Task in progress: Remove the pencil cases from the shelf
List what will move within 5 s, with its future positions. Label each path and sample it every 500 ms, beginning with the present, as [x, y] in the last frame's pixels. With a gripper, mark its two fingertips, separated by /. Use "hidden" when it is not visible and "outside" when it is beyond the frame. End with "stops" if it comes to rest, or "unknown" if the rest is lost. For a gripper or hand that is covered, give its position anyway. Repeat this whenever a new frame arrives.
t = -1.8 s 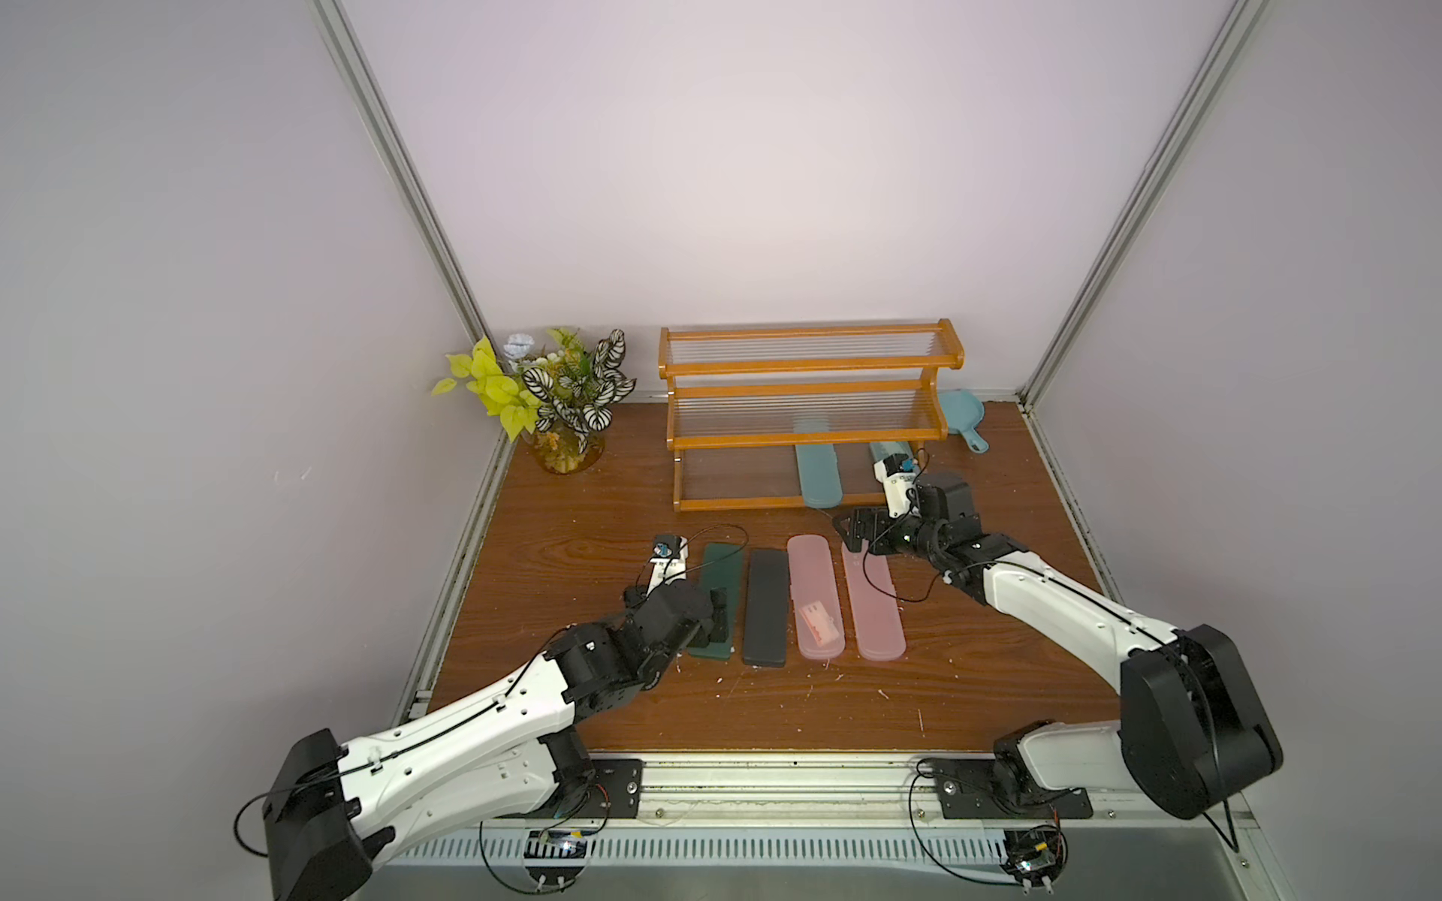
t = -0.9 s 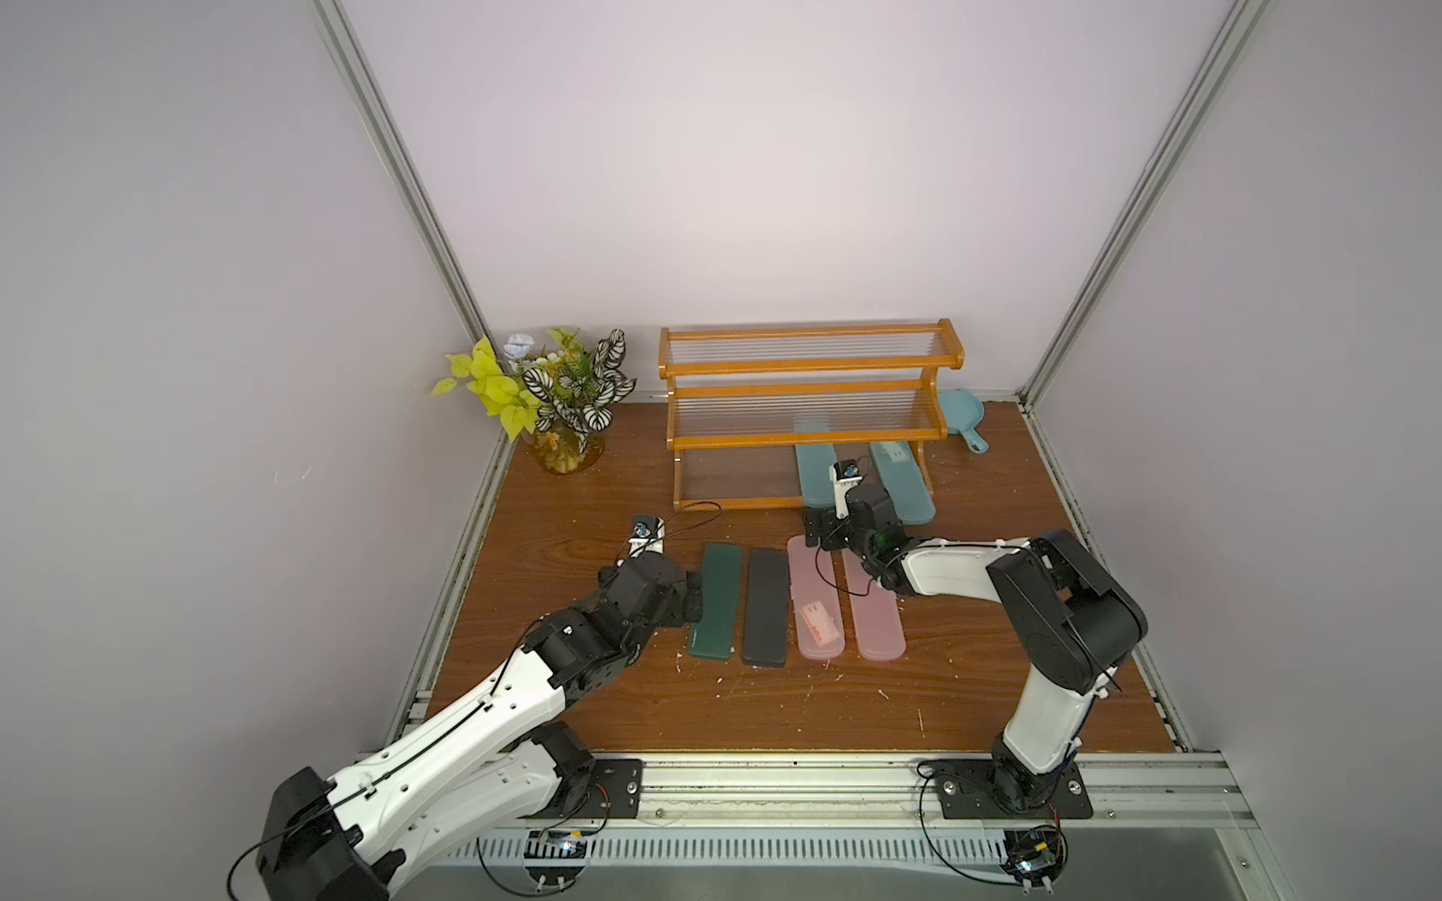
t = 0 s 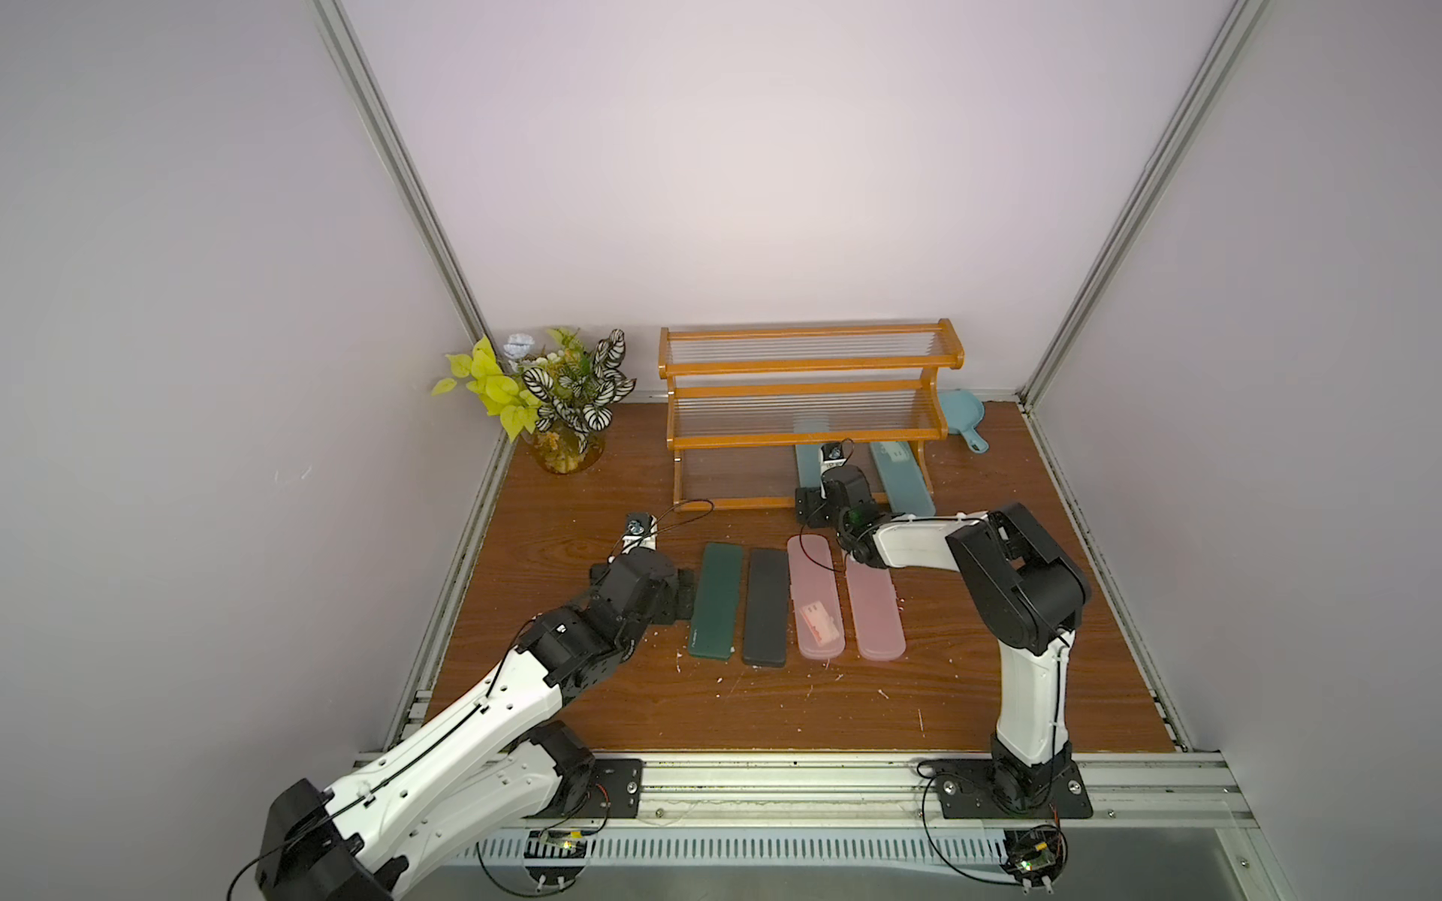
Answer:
plain light blue pencil case: [816, 462] [813, 462] [818, 472] [828, 484] [854, 507] [885, 544] [918, 564] [932, 584] [939, 596] stops
robot's right gripper: [801, 492]/[842, 487] [802, 489]/[839, 485] [804, 492]/[840, 488] [818, 508]/[856, 502] [844, 542]/[884, 535] [876, 585]/[918, 580] [901, 601]/[943, 603] [911, 616]/[953, 626] [916, 623]/[958, 636] stops

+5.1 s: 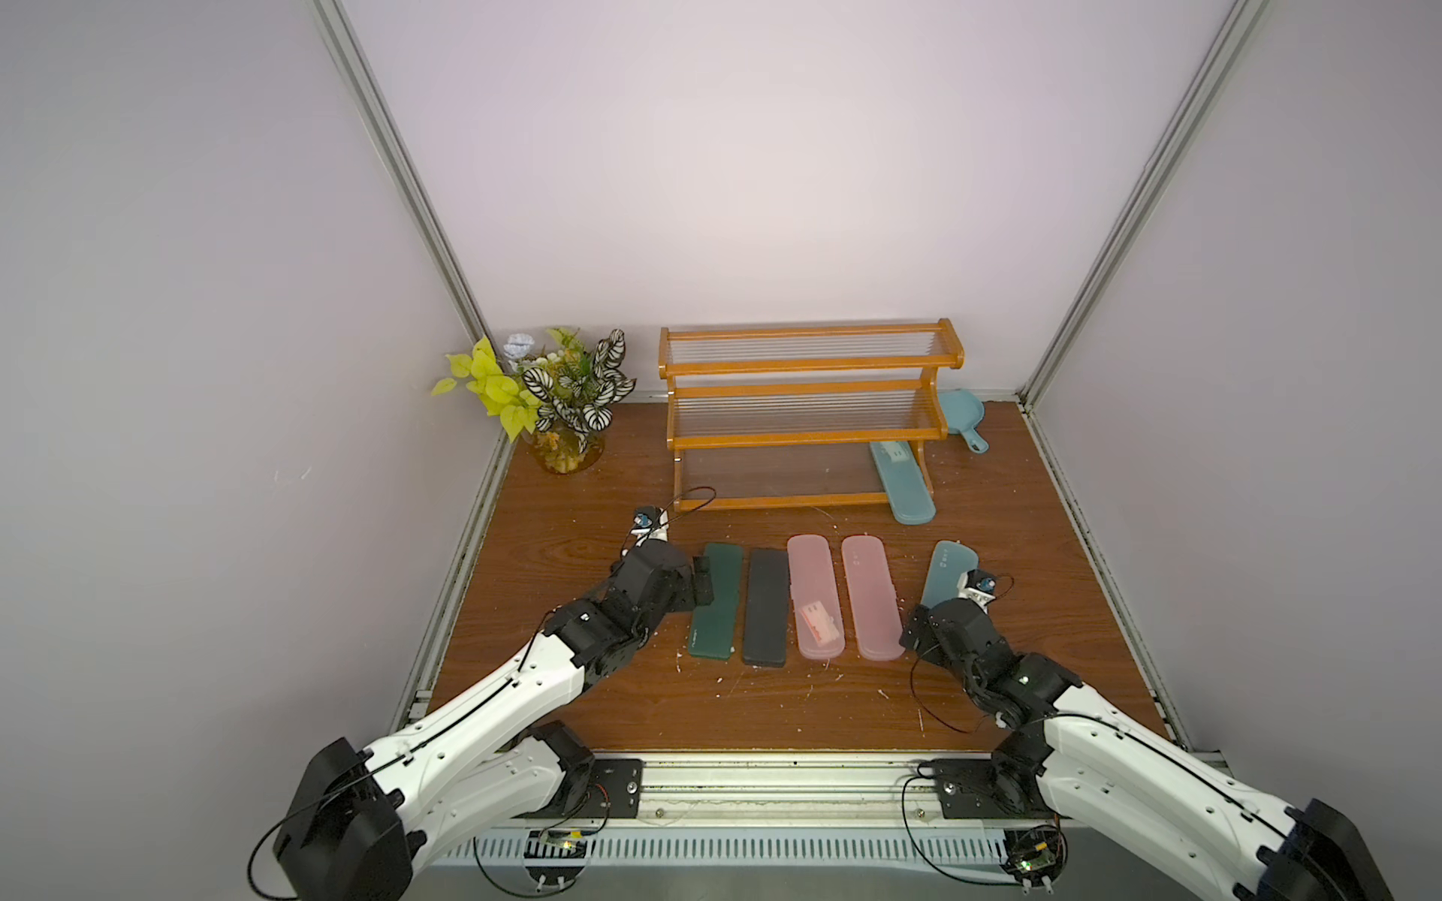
plain light blue pencil case: [944, 601] [946, 601] [946, 601] [944, 601] [926, 598] [897, 597] [865, 597] [838, 590] stops
dark green pencil case: [717, 599] [717, 599] [717, 599] [717, 599] [717, 599] [717, 599] [687, 599] [660, 599] stops
black pencil case: [766, 606] [766, 606] [766, 606] [766, 606] [766, 606] [762, 606] [728, 604] [703, 601] stops
pink pencil case with label: [816, 597] [816, 597] [816, 597] [816, 597] [816, 597] [804, 597] [773, 595] [746, 592] stops
plain pink pencil case: [872, 597] [872, 597] [872, 597] [872, 597] [870, 597] [849, 597] [818, 597] [791, 592] stops
robot's left gripper: [651, 566]/[706, 560] [657, 564]/[712, 560] [657, 559]/[712, 555] [656, 558]/[711, 553] [654, 557]/[709, 552] [650, 555]/[705, 548] [629, 551]/[683, 541] [616, 550]/[670, 538] [626, 537]/[679, 531] [618, 547]/[671, 536] [618, 547]/[671, 537]
robot's right gripper: [911, 613]/[964, 633] [934, 579]/[984, 605] [939, 575]/[983, 603] [929, 577]/[972, 605] [909, 575]/[949, 598] [879, 577]/[918, 595] [848, 578]/[886, 596] [821, 573]/[860, 589] [843, 525]/[886, 538] [895, 513]/[940, 521] [895, 510]/[940, 510]

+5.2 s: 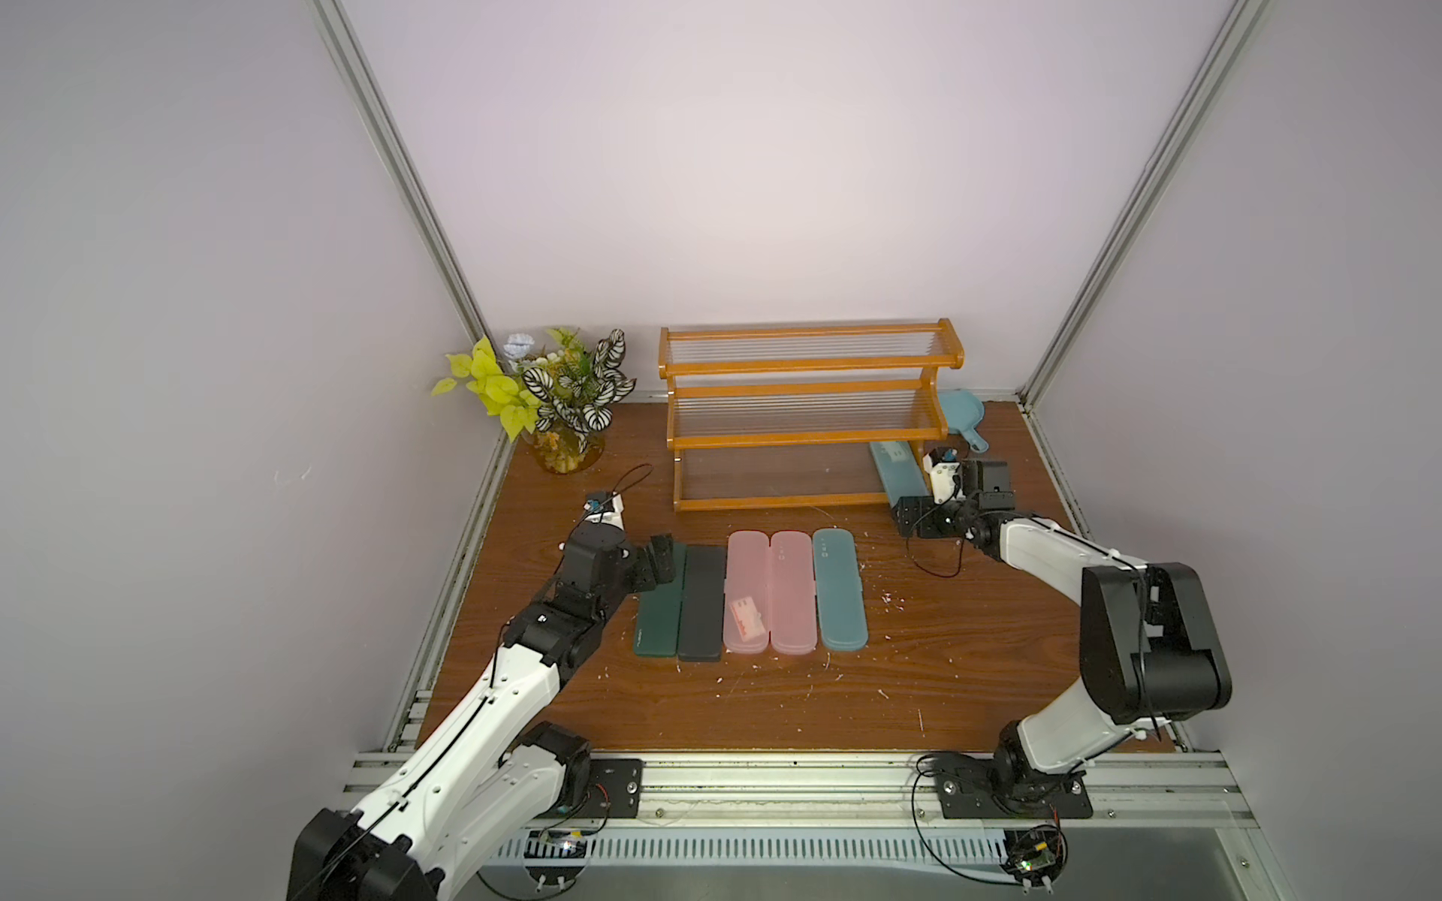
light blue pencil case with label: [901, 480] [901, 480] [900, 480] [894, 480] [890, 485] [892, 504] [895, 531] [893, 559] [890, 578] stops
robot's right gripper: [894, 510]/[939, 509] [896, 510]/[939, 508] [892, 515]/[933, 513] [887, 507]/[925, 504] [886, 508]/[922, 504] [883, 536]/[921, 532] [886, 566]/[926, 565] [880, 593]/[920, 594] [874, 612]/[916, 613] stops

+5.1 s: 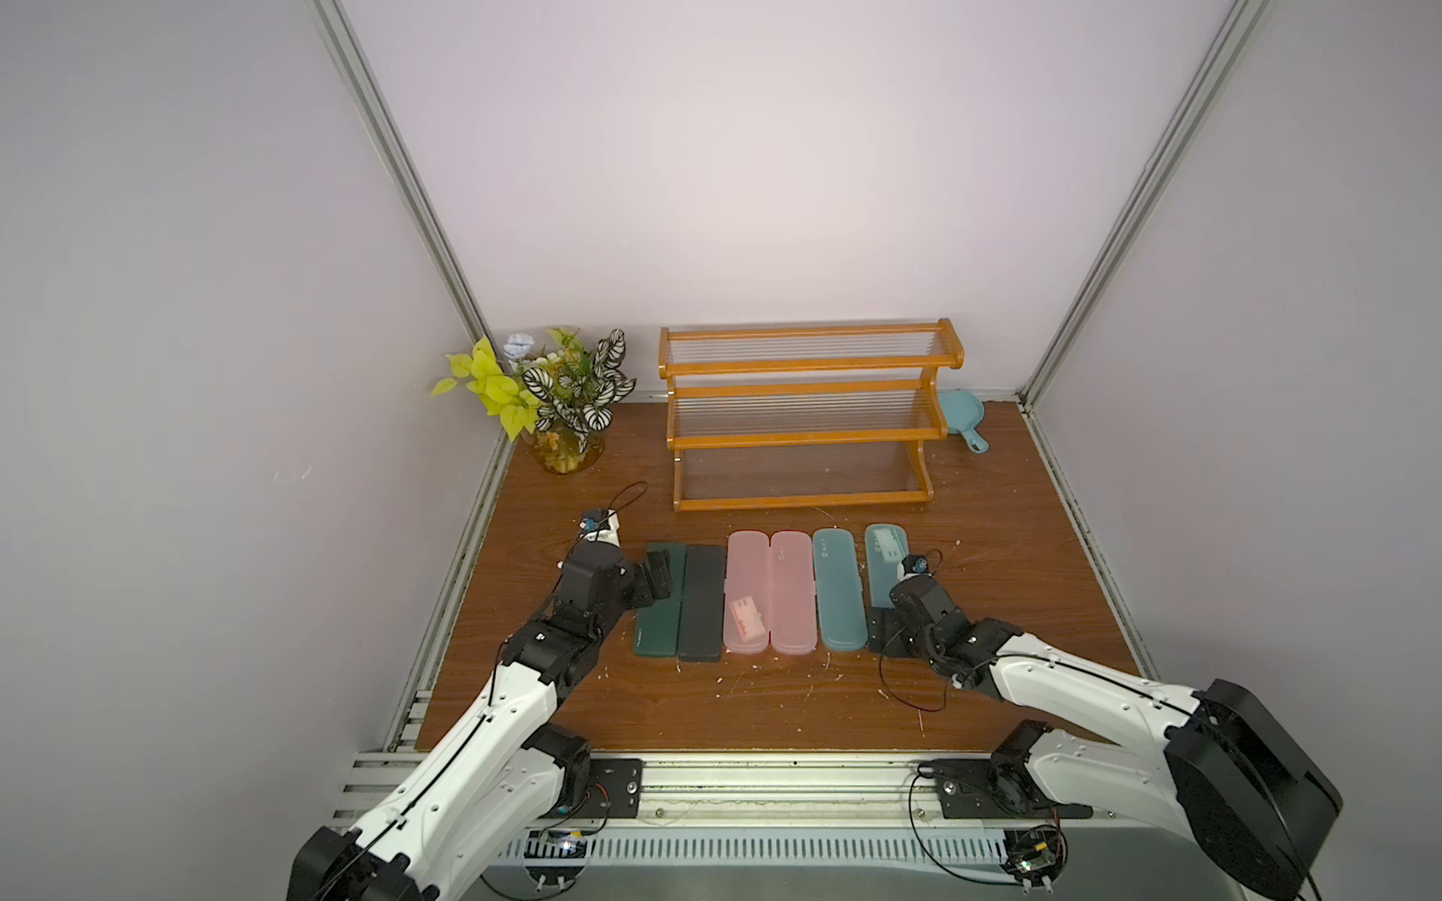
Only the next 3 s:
robot's left gripper: [613, 566]/[665, 553] [610, 560]/[662, 548] [585, 513]/[641, 501] [544, 504]/[601, 490] [534, 532]/[591, 520] [567, 534]/[619, 531] [566, 523]/[619, 521]
robot's right gripper: [871, 621]/[921, 623] [876, 610]/[929, 614] [920, 547]/[975, 560] [958, 534]/[1014, 550] [961, 533]/[1020, 541] [954, 529]/[1012, 535] [948, 526]/[1003, 532]

